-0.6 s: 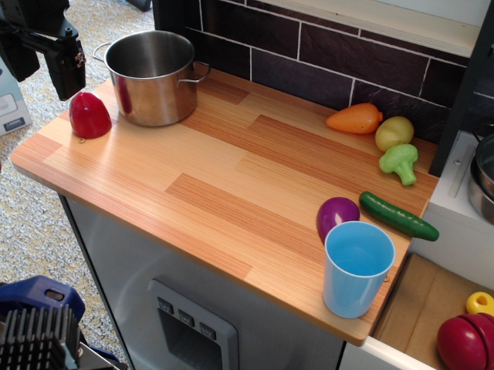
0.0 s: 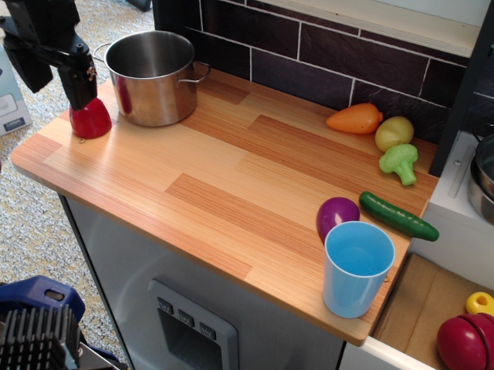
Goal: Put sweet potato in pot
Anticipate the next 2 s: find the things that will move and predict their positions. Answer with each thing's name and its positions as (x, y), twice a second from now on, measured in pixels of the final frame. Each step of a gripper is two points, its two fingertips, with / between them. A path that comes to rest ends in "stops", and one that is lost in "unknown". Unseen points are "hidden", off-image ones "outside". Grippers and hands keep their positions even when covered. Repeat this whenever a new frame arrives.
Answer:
red toy sweet potato piece: (90, 116) (90, 116) (92, 116) (90, 97) (89, 78)
black robot gripper: (42, 86)/(82, 105) (62, 90)/(97, 108) (76, 98)/(110, 114) (70, 87)/(108, 103) (65, 77)/(105, 93)

